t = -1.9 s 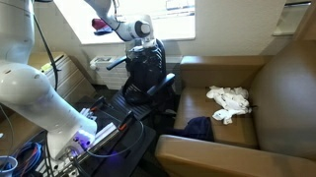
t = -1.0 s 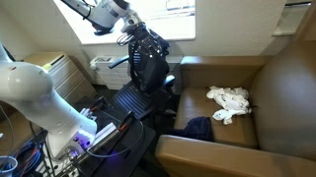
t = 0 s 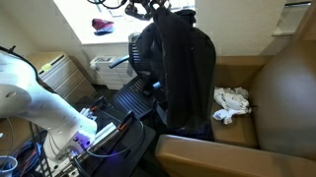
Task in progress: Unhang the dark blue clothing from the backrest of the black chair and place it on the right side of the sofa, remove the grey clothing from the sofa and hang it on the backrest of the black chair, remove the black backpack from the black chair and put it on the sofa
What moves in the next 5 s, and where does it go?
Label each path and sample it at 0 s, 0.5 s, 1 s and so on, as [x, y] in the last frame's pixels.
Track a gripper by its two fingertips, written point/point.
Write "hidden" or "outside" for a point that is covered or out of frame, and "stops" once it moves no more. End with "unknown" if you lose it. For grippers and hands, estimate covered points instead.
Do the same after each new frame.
black backpack: [183, 66] [188, 55] [192, 50] [188, 64] [195, 75] [196, 76] [197, 76] [197, 76] [199, 80] [200, 84] [187, 70]
gripper: [168, 25]/[175, 19] [169, 23]/[175, 16] outside [182, 31]/[186, 26] [192, 42]/[197, 38] [207, 60]/[212, 58] [204, 52]/[208, 51] [197, 53]/[201, 51] [206, 61]/[210, 59] [199, 55]/[202, 53] [171, 32]/[173, 32]

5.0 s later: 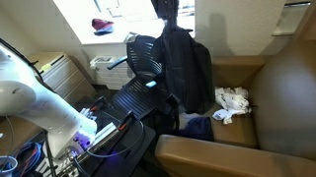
black backpack: [187, 70] [176, 95] [179, 106] [181, 110] stops
gripper: [171, 32]/[173, 32] [171, 23]/[173, 23] [175, 27]/[178, 26] [163, 36]/[169, 35] [150, 53]/[163, 53] [154, 51]/[168, 51] [152, 57]/[163, 55] [151, 61]/[161, 59] [160, 70]/[163, 66] [159, 74]/[161, 71] [151, 84]/[153, 83]

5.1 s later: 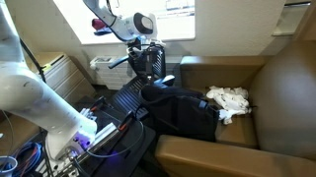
black backpack: [180, 111] [179, 111] [179, 111] [178, 112] [173, 113] [166, 116] [162, 119] [162, 119] [162, 119] [162, 120] [162, 122]
gripper: [151, 84]/[152, 84] [149, 83]/[152, 82] [147, 83]/[154, 82] [149, 85]/[156, 83] [149, 85]/[156, 83] [143, 90]/[148, 91] [142, 91]/[146, 94] [142, 92]/[148, 94] [142, 93]/[151, 93] [158, 105]/[163, 102] [162, 116]/[164, 110]

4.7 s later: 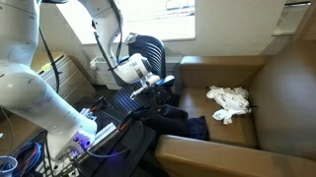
black backpack: [162, 121] [162, 122] [163, 122] [166, 120] [170, 118] [176, 117] [189, 114] [202, 112] [214, 111] [236, 111] [236, 110]
gripper: [162, 114]/[164, 108] [160, 117]/[163, 114] [157, 113]/[159, 113] [157, 106]/[158, 106] [164, 103]/[166, 103] [160, 99]/[162, 99] [185, 99]/[187, 99] [197, 85]/[198, 86] [214, 82]/[215, 83] [255, 80]/[257, 81] [256, 78]/[257, 79]

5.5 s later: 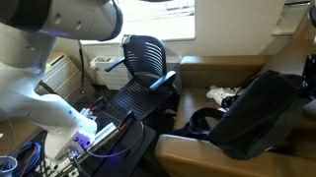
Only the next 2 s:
black backpack: [257, 116] [237, 112] stops
gripper: [303, 94]/[304, 97] [306, 95]/[314, 107] outside outside outside

